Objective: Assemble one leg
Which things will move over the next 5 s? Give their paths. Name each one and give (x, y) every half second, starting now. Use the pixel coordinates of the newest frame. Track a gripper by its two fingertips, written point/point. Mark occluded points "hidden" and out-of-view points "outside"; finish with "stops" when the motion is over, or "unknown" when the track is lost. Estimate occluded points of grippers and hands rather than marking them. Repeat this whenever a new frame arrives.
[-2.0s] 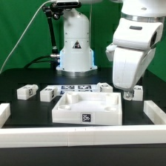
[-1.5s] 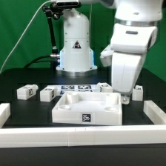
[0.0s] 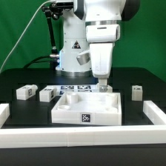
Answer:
white square tabletop: (88, 108) (88, 108) (88, 108) (88, 108) (86, 109) (86, 109) (95, 112) (107, 115) (121, 118) (122, 118) (122, 118)
gripper: (104, 92)/(105, 86) (100, 92)/(103, 86) (98, 100)/(101, 94) (98, 103)/(100, 97) (99, 101)/(99, 100) (99, 101)/(99, 100) (102, 103)/(102, 102) (105, 104)/(104, 104) (120, 107)/(120, 106) (120, 107)/(120, 106) (122, 111)/(118, 103)

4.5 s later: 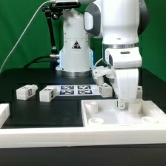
gripper: (120, 107)/(120, 106) (122, 111)/(118, 103) (122, 108)/(119, 99) (120, 90)/(119, 85) (114, 91)/(123, 86) (121, 91)/(143, 87) (123, 91)/(147, 88) (125, 91)/(149, 89) (125, 88)/(148, 87) (125, 89)/(148, 88) (126, 93)/(149, 93)

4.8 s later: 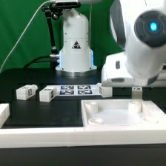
white table leg with tags: (137, 93) (137, 93) (137, 93) (136, 93) (136, 84) (137, 76) (139, 80) (142, 77) (145, 78) (145, 79) (147, 80)
gripper: (126, 91)/(149, 91) (126, 95)/(148, 95) (127, 96)/(146, 96) (131, 96)/(141, 96) (131, 86)/(141, 85) (133, 78)/(144, 77) (135, 80)/(146, 78) (140, 71)/(151, 69) (140, 69)/(152, 67) (140, 69)/(152, 67) (144, 69)/(156, 67)

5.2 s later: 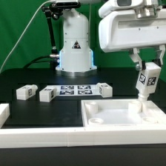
white table leg with tags: (148, 81) (149, 90) (151, 101) (153, 103) (154, 103) (154, 103) (154, 103) (154, 103) (153, 103) (153, 103) (151, 103)
gripper: (144, 69)/(155, 67) (143, 77)/(155, 76) (145, 86)/(157, 85) (147, 90)/(159, 89) (140, 91)/(165, 89) (140, 87)/outside (138, 84)/(165, 82) (142, 93)/outside (142, 95)/outside (142, 96)/(165, 91) (147, 95)/(160, 92)

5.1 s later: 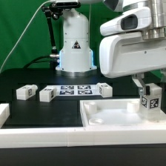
gripper: (148, 95)/(160, 92) (143, 95)/(158, 94) (139, 93)/(152, 94) (138, 93)/(148, 94) (133, 93)/(163, 94) (132, 95)/(165, 93) (136, 96)/(162, 93) (142, 95)/(156, 94) (142, 95)/(157, 96) (145, 94)/(154, 96) (145, 93)/(154, 96)

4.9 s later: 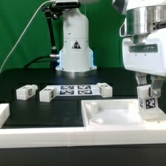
white square tabletop: (123, 118) (123, 118) (123, 118) (123, 118) (122, 118) (116, 117) (120, 117) (122, 117) stops
white table leg with tags: (148, 104) (148, 104) (148, 104) (148, 104) (146, 104) (143, 104) (147, 103) stops
gripper: (146, 94)/(152, 96) (139, 93)/(161, 97) (129, 95)/(161, 96) (128, 96)/(160, 95) (129, 96)/(154, 95) (135, 96)/(149, 96) (142, 95)/(156, 96) (145, 95)/(154, 97) (141, 94)/(157, 98) (135, 94)/(165, 97) (135, 96)/outside

